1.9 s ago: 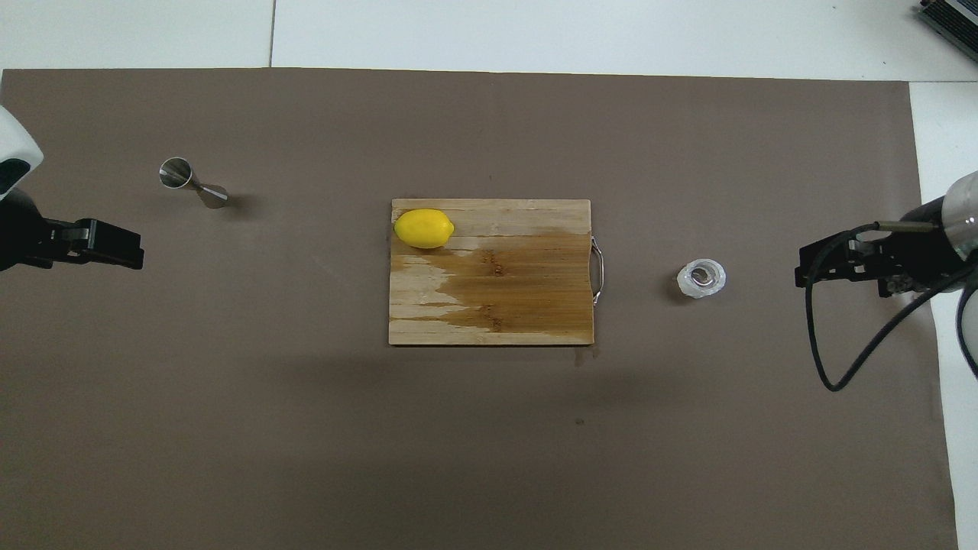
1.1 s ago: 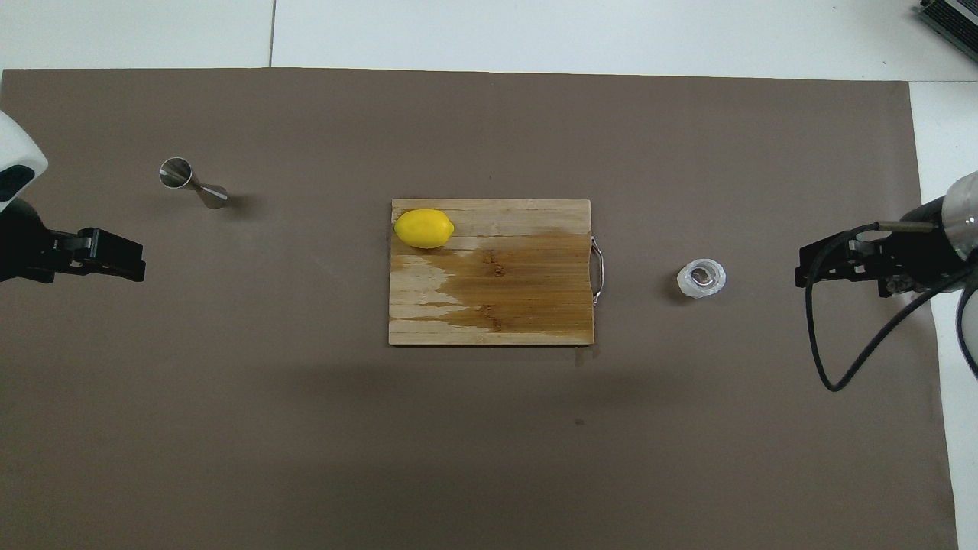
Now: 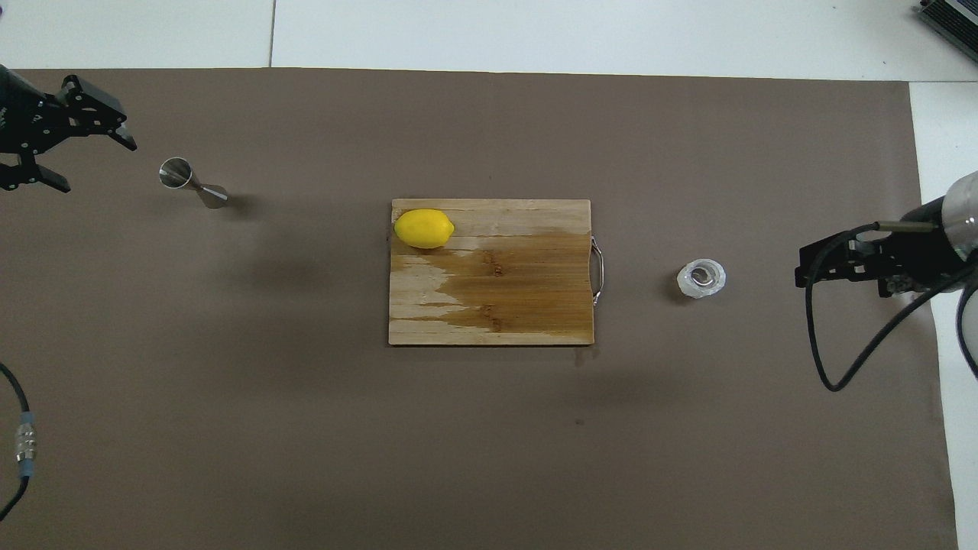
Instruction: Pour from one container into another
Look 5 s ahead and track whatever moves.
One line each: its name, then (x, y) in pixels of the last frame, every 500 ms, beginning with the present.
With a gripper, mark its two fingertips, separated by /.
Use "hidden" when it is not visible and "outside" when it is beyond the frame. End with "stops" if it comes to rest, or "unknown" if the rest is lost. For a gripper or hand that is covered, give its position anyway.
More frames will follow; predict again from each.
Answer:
metal jigger: (193, 183) (193, 183) (193, 183) (193, 183) (193, 183) (193, 183) (193, 183) (193, 183) (186, 184) (179, 178) (215, 176)
robot's left gripper: (126, 143)/(65, 183) (133, 127)/(106, 185) (123, 98)/(126, 159) (131, 111)/(142, 166) (147, 138)/(156, 189) (179, 166)/(186, 214) (186, 164)/(193, 213) (196, 168)/(203, 215) (203, 184)/(205, 196) (197, 175)/(198, 181) (245, 172)/(246, 178)

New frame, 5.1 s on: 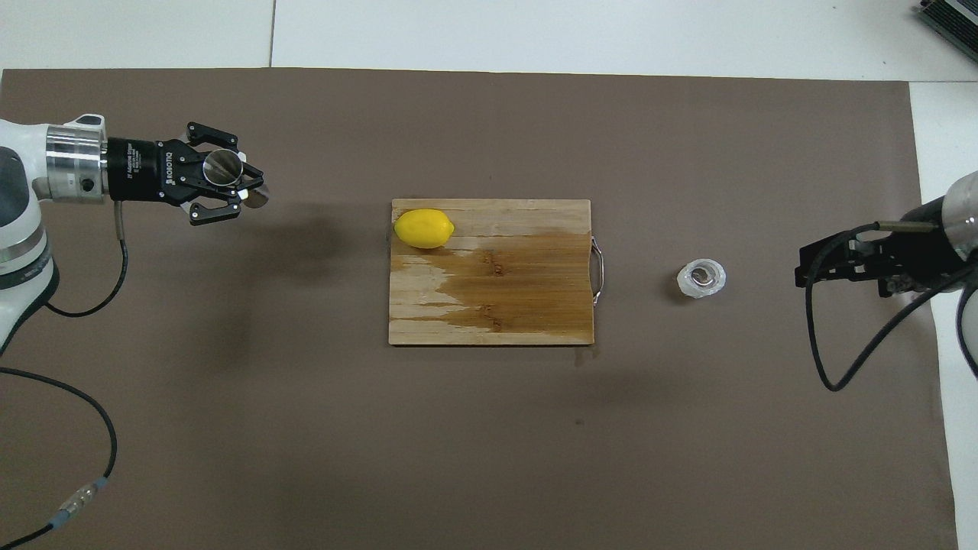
metal jigger: (234, 177) (338, 182) (434, 189) (484, 229) (497, 265) (489, 269) (487, 271) (486, 272) stops
robot's left gripper: (268, 174)/(268, 181) (371, 181)/(371, 187) (462, 187)/(464, 194) (509, 222)/(510, 228) (522, 257)/(524, 263) (510, 256)/(513, 261) (508, 257)/(511, 262) (505, 257)/(509, 263) (485, 237)/(513, 282) (474, 230)/(504, 279) (487, 238)/(516, 290)

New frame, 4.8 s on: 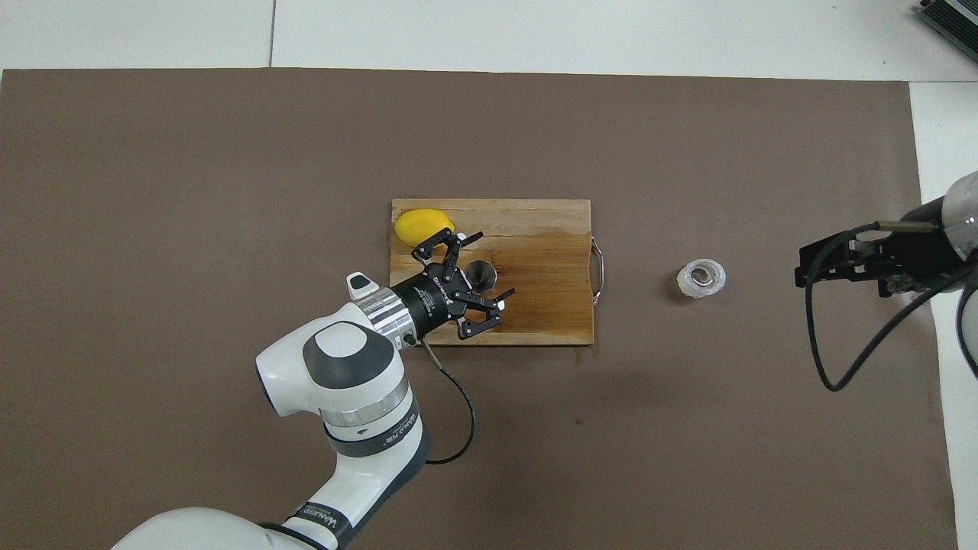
small clear cup: (701, 278) (701, 278) (701, 278) (701, 278) (701, 278) (701, 278) (701, 278) (698, 282) (697, 284) (695, 281) (650, 248)
robot's left gripper: (479, 234)/(509, 284) (490, 229)/(517, 285) (488, 210)/(507, 271) (454, 168)/(469, 233) (453, 159)/(445, 222) (375, 160)/(343, 213) (297, 179)/(240, 210) (150, 216)/(75, 235) (105, 239)/(16, 249) (107, 249)/(18, 259) (97, 255)/(8, 267)
robot's right gripper: (879, 289)/(800, 280) (882, 289)/(803, 280) (890, 297)/(813, 300) (875, 266)/(827, 313) (848, 252)/(831, 312) (802, 252)/(796, 309) (727, 249)/(723, 301) (705, 274)/(707, 325) (682, 268)/(683, 319) (676, 275)/(676, 302) (640, 233)/(636, 260)

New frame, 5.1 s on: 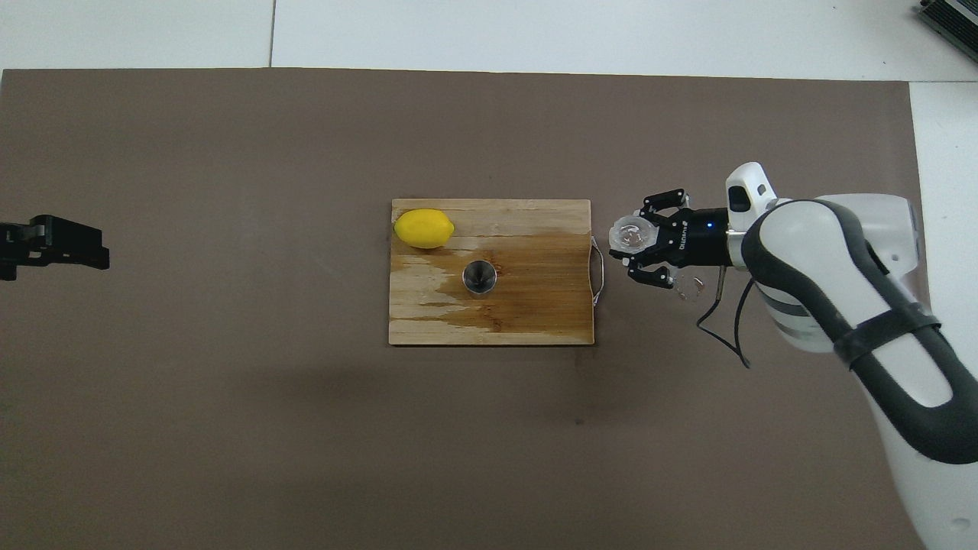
small clear cup: (633, 235) (555, 232) (526, 249) (515, 263) (515, 272) (515, 273) (506, 273) (502, 266) (522, 235) (597, 207) (663, 236)
robot's left gripper: (98, 258)/(10, 269) (110, 270)/(24, 279) stops
robot's right gripper: (613, 228)/(607, 254) (547, 226)/(539, 254) (524, 241)/(518, 270) (517, 255)/(512, 285) (528, 255)/(524, 286) (529, 254)/(526, 283) (517, 257)/(515, 286) (515, 246)/(510, 276) (519, 224)/(512, 254) (582, 193)/(572, 222) (654, 228)/(649, 255)

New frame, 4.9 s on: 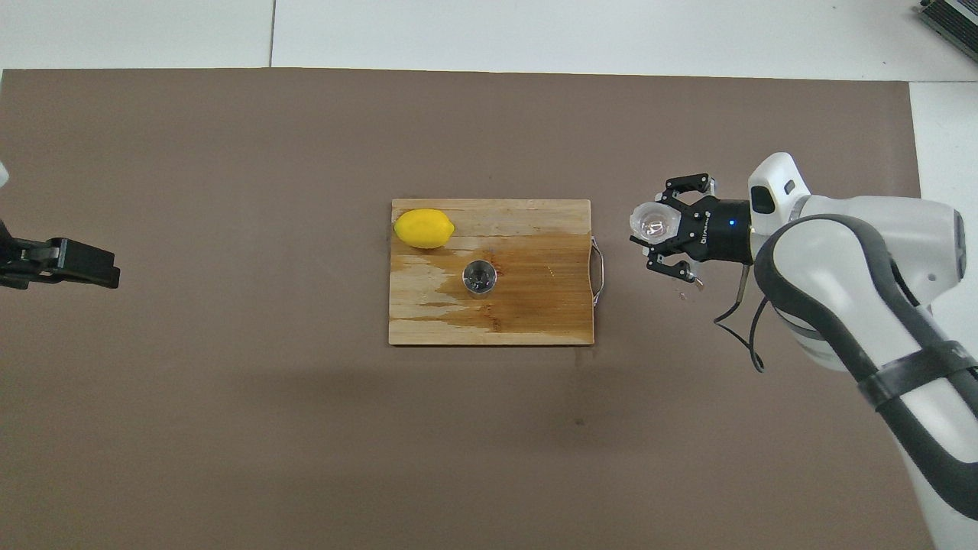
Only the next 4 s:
small clear cup: (654, 223) (685, 269) (690, 294) stops
robot's right gripper: (636, 211)/(629, 239) (668, 258)/(664, 284) (670, 286)/(668, 311) (676, 274)/(674, 314) (704, 264)/(702, 321) (707, 269)/(698, 323) (746, 271)/(718, 319) (754, 303)/(698, 327) (847, 290)/(770, 290)

